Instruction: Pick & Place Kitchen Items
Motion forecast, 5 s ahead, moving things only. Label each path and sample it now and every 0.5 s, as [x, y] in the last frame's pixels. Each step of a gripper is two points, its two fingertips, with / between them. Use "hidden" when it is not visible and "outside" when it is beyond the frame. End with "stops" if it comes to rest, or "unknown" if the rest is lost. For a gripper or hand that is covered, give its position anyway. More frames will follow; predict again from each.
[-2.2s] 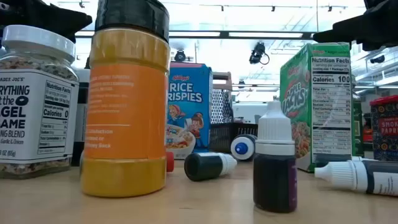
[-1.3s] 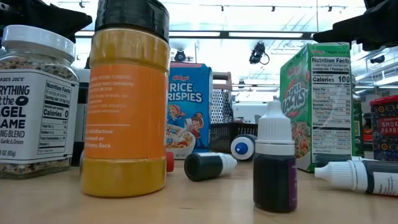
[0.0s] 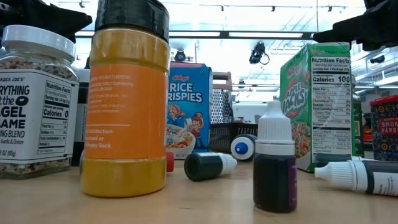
robot's left gripper: [89, 21]/[84, 19] [89, 21]/[84, 19] [89, 21]/[84, 19] [89, 21]/[84, 19] [89, 21]/[84, 19] [89, 21]/[84, 19] [89, 19]/[84, 16] [91, 20]/[86, 14] [92, 8]/[87, 2] outside outside
robot's right gripper: [333, 29]/[313, 38] [333, 29]/[313, 38] [333, 29]/[313, 38] [333, 28]/[313, 38] [333, 29]/[313, 38] [333, 28]/[313, 38] [333, 29]/[313, 38] [333, 29]/[313, 38] [333, 29]/[313, 38] [333, 28]/[313, 38] [348, 21]/[321, 33]

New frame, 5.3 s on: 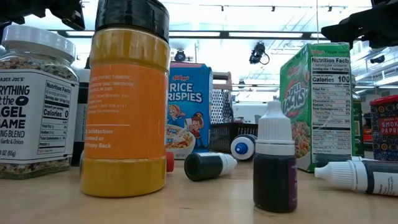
blue Rice Krispies box: [181, 111] [181, 111] [181, 111] [181, 111] [181, 111] [181, 111] [182, 104] [181, 73] [152, 61] hidden [157, 121]
robot's left gripper: outside outside outside [171, 29]/[168, 17] [185, 70]/[181, 60] [180, 80]/[175, 71] [179, 86]/[177, 84] [177, 40]/[177, 38] [145, 54]/[147, 53] [154, 95]/[156, 95] [155, 106]/[158, 106]
robot's right gripper: [350, 20]/[322, 32] outside/[321, 12] outside outside outside outside outside outside outside outside outside

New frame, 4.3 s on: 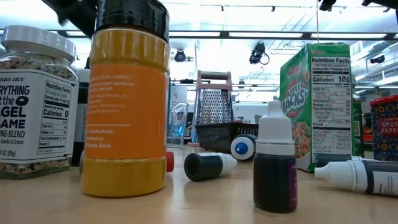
robot's left gripper: [150, 82]/[152, 82] [156, 105]/[159, 105] [152, 105]/[158, 107] [158, 53]/[162, 51] [143, 4]/outside outside outside outside outside outside outside

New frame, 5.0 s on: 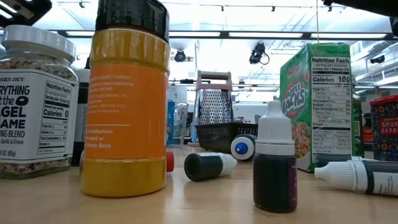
red cereal box: hidden [19, 25] [95, 11] hidden hidden hidden hidden hidden hidden hidden hidden
bagel seasoning jar: [34, 103] [49, 105] stops
robot's left gripper: outside outside outside [124, 30]/[124, 29] [131, 62]/[131, 62] [136, 91]/[137, 91] [131, 98]/[132, 97] [122, 105]/[123, 105] [125, 85]/[127, 83] [125, 59]/[126, 55] [127, 63]/[129, 58]
robot's right gripper: outside outside outside [237, 7]/[238, 14] [224, 23]/[224, 27] [224, 24]/[225, 29] [226, 28]/[226, 35] [222, 29]/[221, 39] [215, 36]/[211, 44] outside/[247, 12] [326, 38]/[281, 55]

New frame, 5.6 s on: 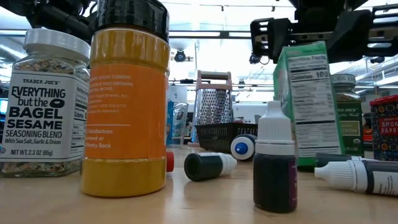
green Apple Jacks box: [307, 105] [261, 72] [214, 39] [186, 50] [170, 89] [165, 112] [164, 120] stops
robot's right gripper: [318, 63]/[275, 63] [299, 83]/[280, 83] [228, 21]/[220, 25] [187, 15]/[189, 18] [169, 75]/[171, 76] [167, 97]/[168, 98] [166, 96]/[167, 97] [171, 55]/[171, 58] [237, 10]/[229, 18] outside/[291, 6] outside/[366, 20]

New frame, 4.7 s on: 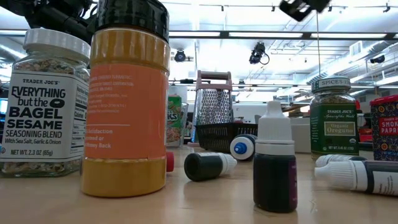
robot's right gripper: outside/[321, 13] outside outside outside outside outside outside outside outside outside outside

